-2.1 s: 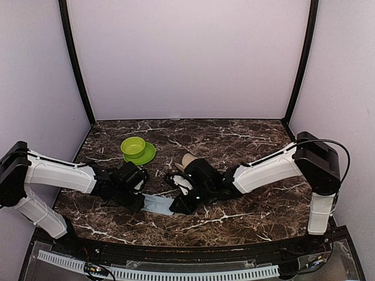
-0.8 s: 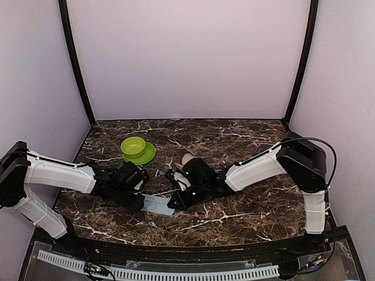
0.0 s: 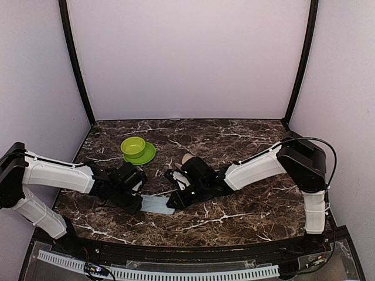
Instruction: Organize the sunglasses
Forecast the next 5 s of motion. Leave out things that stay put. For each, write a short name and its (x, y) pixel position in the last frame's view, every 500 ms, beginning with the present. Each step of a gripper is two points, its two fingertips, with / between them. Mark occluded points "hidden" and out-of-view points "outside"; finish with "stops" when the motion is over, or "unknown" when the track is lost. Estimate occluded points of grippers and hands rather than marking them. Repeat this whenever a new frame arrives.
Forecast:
robot's left gripper: (134, 205)/(140, 208) (134, 201)/(141, 204) (137, 189)/(144, 191) (139, 190)/(145, 192) (141, 191)/(146, 193) (141, 192)/(146, 194) (141, 193)/(146, 194) (141, 194)/(145, 195) (144, 196)/(144, 196) (144, 189)/(145, 189) (146, 188)/(146, 188)
robot's right gripper: (168, 205)/(172, 204) (168, 199)/(173, 197) (174, 197)/(179, 196) (173, 200)/(177, 198) (173, 200)/(176, 199) (172, 199)/(176, 198) (173, 199)/(176, 198) (173, 199)/(176, 198) (173, 199)/(175, 199) (174, 197)/(174, 197) (176, 194)/(176, 194)

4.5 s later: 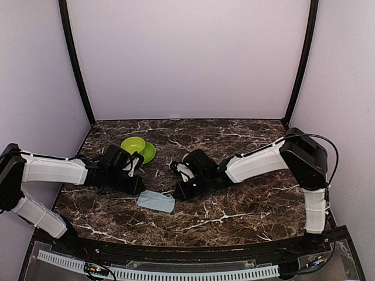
light blue cleaning cloth: (156, 201) (159, 199) (165, 191) (176, 177) (186, 169) (187, 169) (188, 171) stops
robot's left gripper: (145, 189)/(145, 189) (146, 188)/(146, 188) (151, 180)/(151, 180) (169, 160)/(169, 160) (177, 152)/(178, 152) (180, 155)/(180, 155) (180, 158)/(180, 158) (180, 159)/(180, 159) stops
robot's right gripper: (174, 197)/(174, 197) (176, 194)/(176, 194) (181, 186)/(181, 186) (195, 178)/(195, 178) (203, 171)/(203, 171) (204, 175)/(204, 175) (205, 178)/(205, 178) stops

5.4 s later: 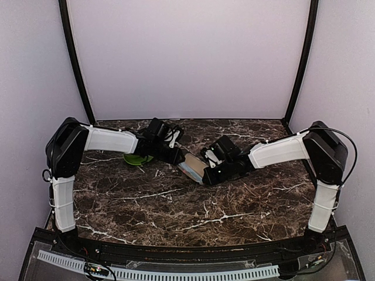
robot's left gripper: (180, 159)/(184, 160) (180, 159)/(185, 161) (178, 170)/(182, 172) (175, 174)/(180, 175) (175, 172)/(180, 174) (176, 166)/(182, 168) (177, 160)/(183, 162) (175, 154)/(181, 156) (174, 156)/(180, 159) stops
robot's right gripper: (203, 181)/(206, 180) (203, 175)/(208, 174) (200, 176)/(204, 175) (199, 178)/(203, 177) (204, 178)/(208, 177) (242, 160)/(250, 159) (258, 169)/(275, 168) (262, 179)/(274, 176) (262, 173)/(275, 169) (267, 176)/(281, 172) (269, 175)/(275, 173)

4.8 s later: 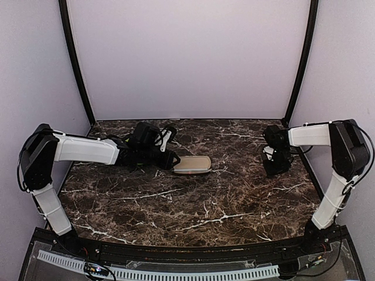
translucent brown sunglasses: (257, 186) (254, 185) (247, 179) (234, 167) (209, 170) (201, 174) (201, 176) (199, 177) (198, 177) (196, 177) (193, 178)
robot's left gripper: (173, 159)/(180, 161) (173, 160)/(180, 162) (175, 160)/(181, 163) (180, 150)/(187, 153) (183, 150)/(192, 152) (184, 150)/(191, 150) (179, 149)/(187, 148) (178, 151)/(182, 150) (178, 151)/(179, 150) stops
robot's right gripper: (269, 176)/(277, 174) (267, 178)/(271, 177) (267, 178)/(268, 177) (252, 154)/(253, 154) (228, 158)/(229, 158) (218, 159)/(219, 159) (218, 161)/(219, 160) (218, 164)/(219, 163) (216, 165)/(220, 163) (207, 169)/(221, 160) (200, 164)/(218, 154)

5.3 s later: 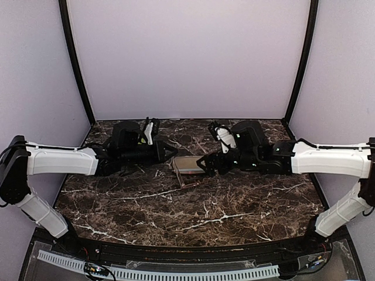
translucent brown sunglasses: (192, 179) (195, 180) (195, 181) (193, 181) (192, 182) (191, 182) (192, 183) (192, 183) (192, 183) (192, 184) (191, 186)
robot's right gripper: (198, 162)/(217, 153) (191, 160)/(209, 151) (203, 146)/(218, 143) (205, 154)/(212, 152) (201, 162)/(206, 160) (195, 171)/(199, 170) (188, 184)/(193, 182) (189, 164)/(205, 158) (195, 161)/(200, 159) (193, 162)/(195, 161) (191, 171)/(192, 170)

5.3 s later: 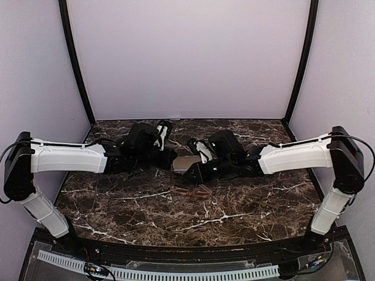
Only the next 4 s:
robot's right gripper: (184, 177)/(186, 177) (178, 182)/(181, 182) (187, 159)/(200, 157) (193, 182)/(209, 180) (194, 187)/(205, 186) (195, 190)/(204, 188) stops

